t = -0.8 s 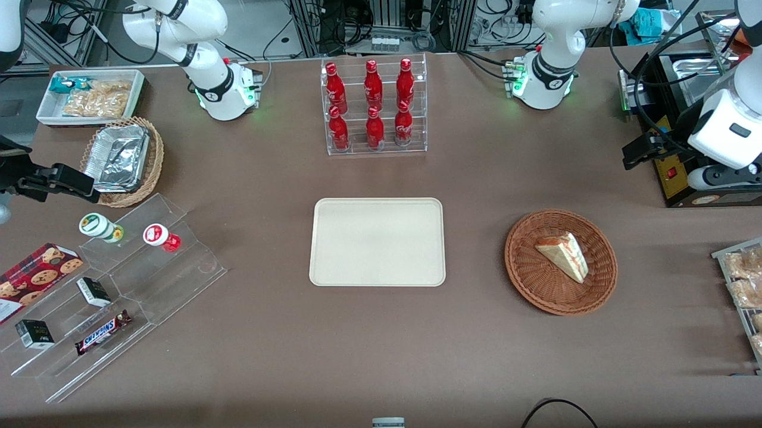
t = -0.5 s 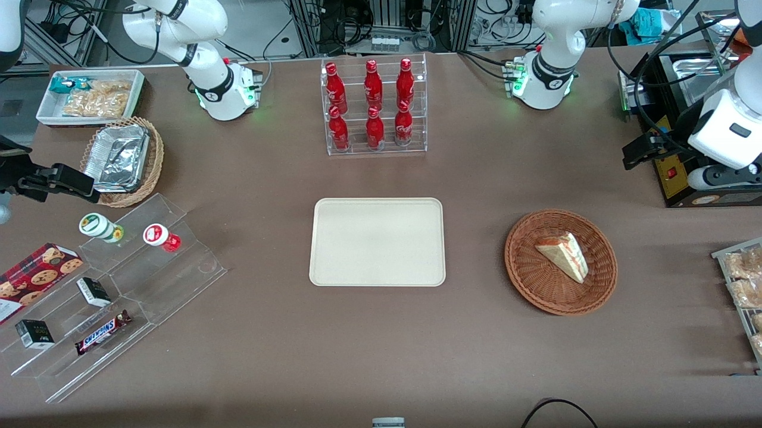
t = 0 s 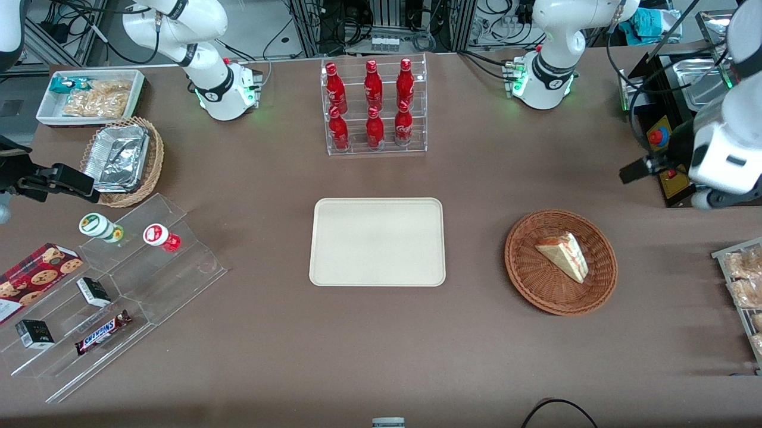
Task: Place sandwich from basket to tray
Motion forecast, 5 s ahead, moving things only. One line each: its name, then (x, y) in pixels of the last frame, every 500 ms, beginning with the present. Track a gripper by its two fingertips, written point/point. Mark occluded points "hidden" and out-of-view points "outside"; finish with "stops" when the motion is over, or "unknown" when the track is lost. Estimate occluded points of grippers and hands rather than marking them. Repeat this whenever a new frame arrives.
wrapped triangular sandwich: (564, 256) (564, 256) (564, 256) (564, 256) (562, 261) (517, 261) (438, 256) (396, 247) (383, 242) stops
gripper: (625, 178)/(668, 161) (587, 238)/(615, 213) (571, 261)/(592, 235) (559, 260)/(577, 236) (560, 259)/(569, 248) (522, 256)/(528, 251) (429, 244)/(437, 241) (384, 234)/(392, 233) (379, 233)/(391, 232) (372, 236)/(406, 234) (455, 237)/(495, 232)

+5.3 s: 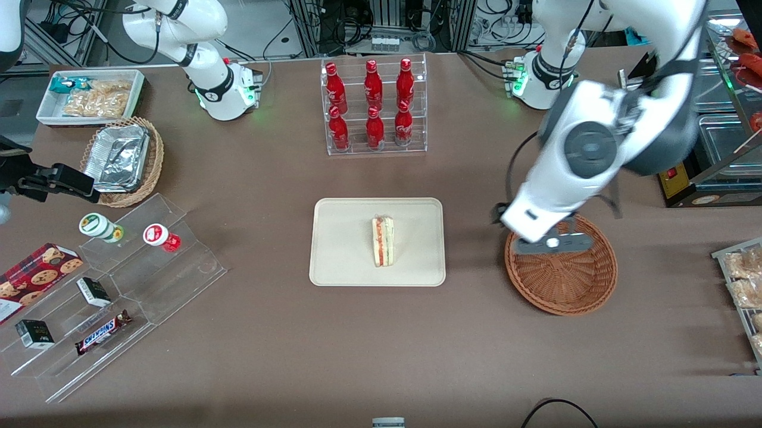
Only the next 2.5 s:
gripper: (503, 224)/(545, 221) (590, 187)/(636, 186) (606, 178)/(654, 176) (621, 173)/(672, 171) stops

